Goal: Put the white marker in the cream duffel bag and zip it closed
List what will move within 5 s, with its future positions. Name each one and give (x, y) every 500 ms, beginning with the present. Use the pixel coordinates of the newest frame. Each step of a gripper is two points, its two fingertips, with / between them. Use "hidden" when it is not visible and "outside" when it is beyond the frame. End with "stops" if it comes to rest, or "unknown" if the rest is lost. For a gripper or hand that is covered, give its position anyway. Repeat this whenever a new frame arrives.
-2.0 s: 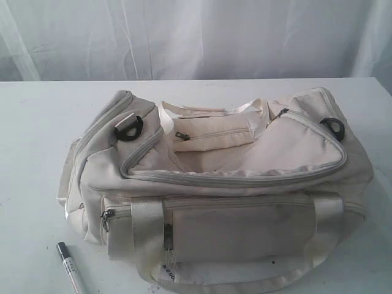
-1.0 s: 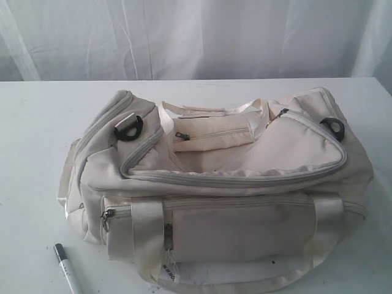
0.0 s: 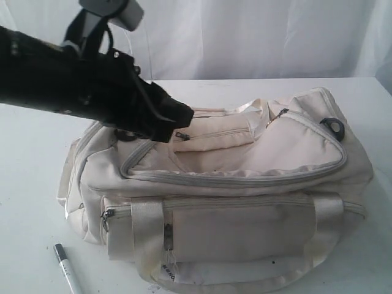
robot's left gripper: (120, 37)/(150, 43) (197, 53)/(226, 61) (230, 77)/(262, 99) (198, 42)/(231, 58) (196, 39)/(231, 51) (196, 38)/(231, 49) (197, 43)/(231, 55) (200, 56)/(233, 69) (201, 62)/(233, 76) stops
robot's right gripper: outside outside outside outside outside outside outside outside (369, 114)/outside (344, 104)/(376, 108) (327, 122)/(362, 126)

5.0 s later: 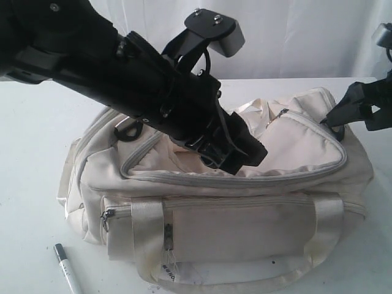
robot's left gripper: (201, 62)/(233, 76) (197, 43)/(231, 55) (212, 43)/(245, 52) (204, 39)/(232, 57) (211, 55)/(237, 73) (227, 60)/(253, 80) (224, 73)/(245, 86) (232, 62)/(250, 70) (246, 70)/(249, 72) (256, 45)/(259, 47) (260, 56)/(262, 58)
robot's right gripper: (327, 122)/(362, 126) (318, 133)/(329, 135) (314, 130)/(318, 131) (313, 129)/(316, 130) (309, 127)/(313, 128) (309, 127)/(312, 128) (307, 125)/(311, 126) (307, 125)/(310, 126) (306, 124)/(310, 125) stops

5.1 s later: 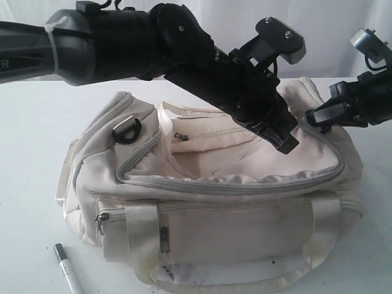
robot's left gripper: (262, 53)/(264, 54) (290, 54)/(293, 56) (288, 58)/(291, 61) (276, 64)/(278, 66) (276, 64)/(278, 67) (276, 65)/(278, 67) (276, 63)/(278, 65) (292, 60)/(295, 63) (307, 72)/(310, 75) (295, 100)/(297, 103) (302, 107)/(304, 110)
robot's right gripper: (307, 121)/(310, 122) (306, 122)/(310, 123) (306, 122)/(309, 123) (294, 113)/(311, 119) (286, 96)/(311, 102) (270, 112)/(298, 111) (281, 115)/(284, 115) (283, 114)/(286, 114) (283, 114)/(287, 114) (283, 114)/(286, 114) (288, 118)/(291, 118)

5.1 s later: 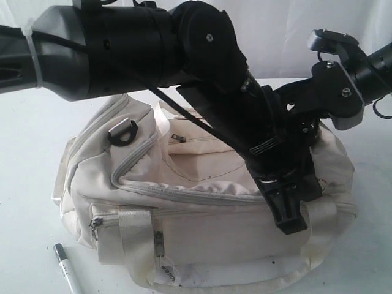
robot's left gripper: (302, 111)/(304, 114) (280, 118)/(282, 121) (268, 118)/(270, 122) (278, 125)/(280, 129) (280, 128)/(282, 131) (281, 126)/(283, 129) (282, 125)/(284, 128) (282, 124)/(284, 128) (282, 124)/(284, 127) (281, 128)/(283, 132) (263, 132)/(265, 136)
robot's right gripper: (290, 118)/(293, 118) (301, 115)/(304, 115) (302, 117)/(305, 117) (295, 116)/(298, 116) (285, 112)/(308, 113) (293, 102)/(317, 102) (288, 139)/(314, 137) (281, 154)/(307, 150) (283, 163)/(293, 162) (291, 159)/(293, 159) (293, 159)/(295, 159)

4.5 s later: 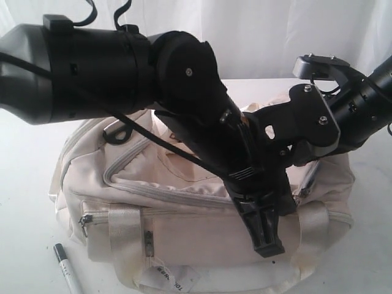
robot's left gripper: (281, 128)/(283, 132) (263, 132)/(265, 136) (222, 141)/(224, 144) (117, 119)/(119, 122) (58, 115)/(61, 118) (46, 100)/(49, 103) (82, 116)/(85, 119) (87, 115)/(90, 118) (88, 115)/(90, 118) (90, 112)/(92, 115) (90, 112)/(93, 115)
robot's right gripper: (291, 159)/(293, 159) (293, 159)/(295, 159) (292, 157)/(294, 157) (294, 153)/(296, 153) (293, 153)/(294, 152) (294, 153)/(295, 153) (298, 154)/(299, 154) (286, 149)/(311, 142) (259, 121)/(277, 102) (211, 146)/(220, 111) (183, 180)/(188, 144)

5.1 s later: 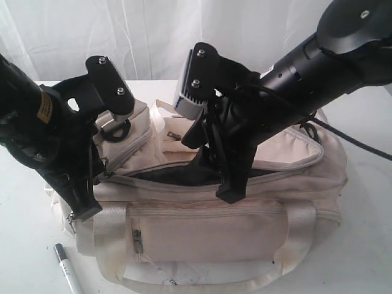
cream duffel bag: (200, 187) (199, 187) (199, 187) (199, 187) (199, 187) (200, 186) (202, 183) (202, 179) (200, 173) stops
robot's left gripper: (91, 112)/(93, 114) (93, 108)/(96, 111) (95, 106)/(98, 109) (96, 105)/(98, 108) (96, 105)/(98, 108) (94, 104)/(97, 107) (80, 78)/(83, 81) (70, 61)/(73, 64) (55, 41)/(59, 45) (65, 55)/(68, 59) (57, 42)/(60, 45)
robot's right gripper: (180, 183)/(185, 146) (171, 167)/(181, 129) (170, 179)/(181, 141) (157, 206)/(167, 164) (164, 208)/(174, 167) (169, 188)/(170, 185) (181, 179)/(182, 176) (184, 167)/(185, 165) (181, 156)/(182, 154) (187, 161)/(188, 159) (183, 158)/(185, 156)

